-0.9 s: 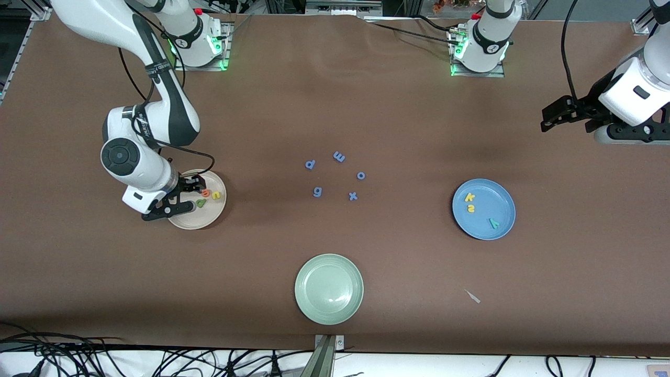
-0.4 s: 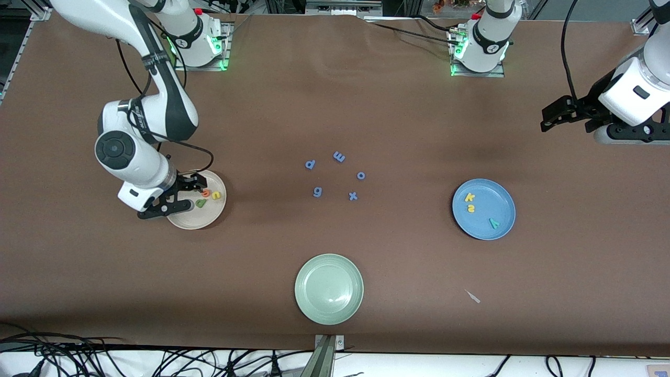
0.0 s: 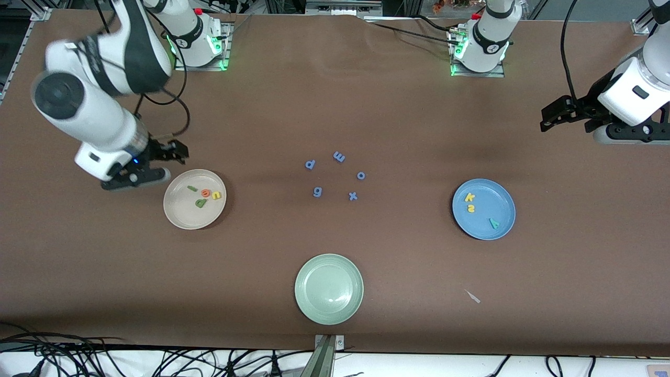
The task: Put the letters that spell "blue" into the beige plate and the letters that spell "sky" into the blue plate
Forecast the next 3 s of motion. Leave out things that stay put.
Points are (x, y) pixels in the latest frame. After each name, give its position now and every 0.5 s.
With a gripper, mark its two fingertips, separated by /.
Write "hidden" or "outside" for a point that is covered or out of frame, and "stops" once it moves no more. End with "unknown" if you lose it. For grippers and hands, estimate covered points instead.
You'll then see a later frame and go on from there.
robot's right gripper: (145, 167)/(180, 161) (104, 127)/(145, 119) (95, 137)/(135, 129) (73, 126)/(116, 118) (59, 126)/(102, 120) stops

